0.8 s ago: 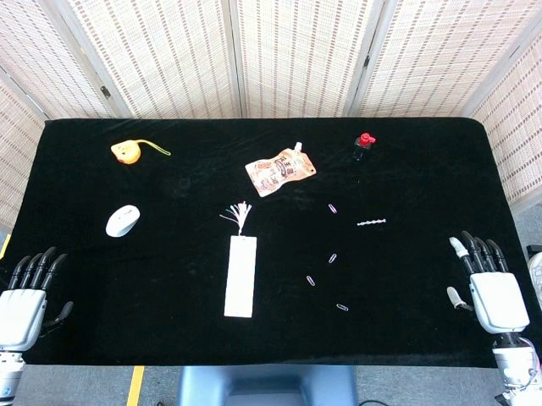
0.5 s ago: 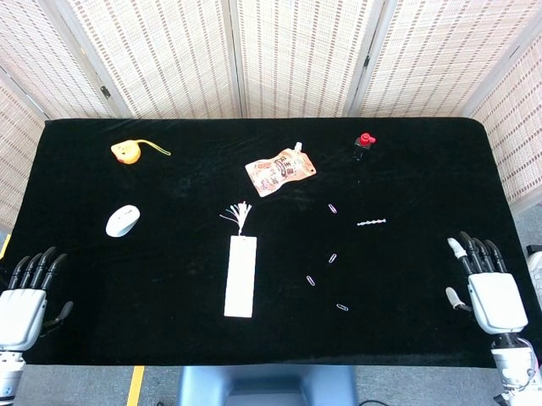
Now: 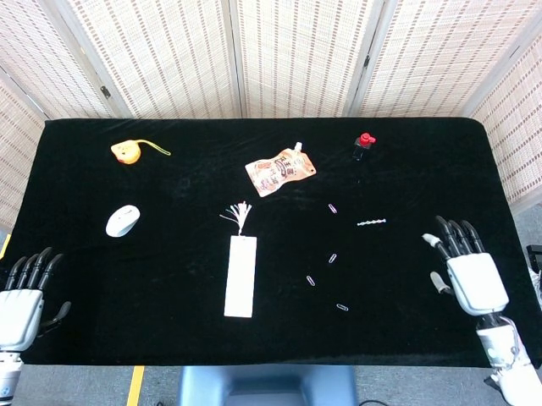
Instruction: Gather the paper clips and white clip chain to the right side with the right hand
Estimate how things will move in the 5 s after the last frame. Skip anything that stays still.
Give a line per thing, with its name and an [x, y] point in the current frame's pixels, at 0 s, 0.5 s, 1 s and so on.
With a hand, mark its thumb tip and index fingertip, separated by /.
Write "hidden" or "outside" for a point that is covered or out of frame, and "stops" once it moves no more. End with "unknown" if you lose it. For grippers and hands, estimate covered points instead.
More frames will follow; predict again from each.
left robot hand: [68, 304]/[62, 255] [63, 302]/[55, 254] [59, 303]/[49, 254] [55, 303]/[45, 254] stops
right robot hand: [433, 273]/[424, 236] [402, 241]/[395, 220] [385, 233]/[380, 216] [370, 227]/[367, 214] [364, 227]/[361, 218] [361, 225]/[359, 220] [361, 225]/[359, 221] [361, 223]/[359, 219] [361, 221]/[360, 217] [358, 222]/[357, 218] [349, 220]/[348, 216]

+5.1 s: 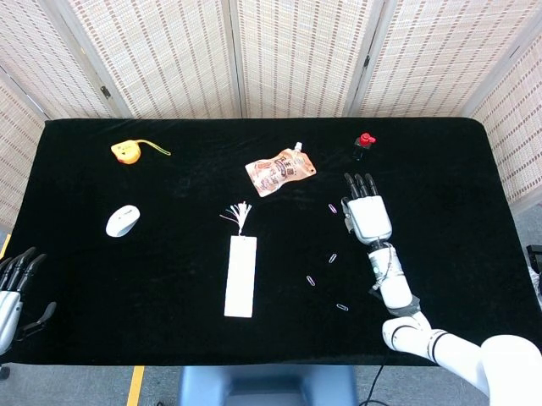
white beaded clip chain: hidden hidden hidden [338, 218] [341, 238] [335, 251] [335, 255] [353, 251] [410, 248] [433, 250] [398, 255]
pink paper clip: [333, 208] hidden hidden hidden hidden hidden hidden hidden hidden hidden [410, 261]
silver paper clip: [333, 258] [333, 258] [333, 258] [333, 258] [333, 258] hidden hidden hidden hidden hidden [412, 264]
left robot hand: [54, 304]/[46, 255] [47, 303]/[36, 254] [42, 303]/[30, 253] [46, 303]/[35, 254] [48, 303]/[39, 254] [48, 303]/[38, 254] [48, 303]/[37, 254] [49, 303]/[38, 254] [55, 303]/[47, 255] stops
right robot hand: [347, 219]/[346, 215] [332, 214]/[332, 210] [322, 212]/[322, 208] [326, 219]/[325, 214] [332, 242]/[330, 237] [326, 255]/[324, 250] [325, 259]/[324, 254] [343, 255]/[342, 250] [400, 251]/[400, 246] [423, 251]/[423, 245] [416, 255]/[410, 215]

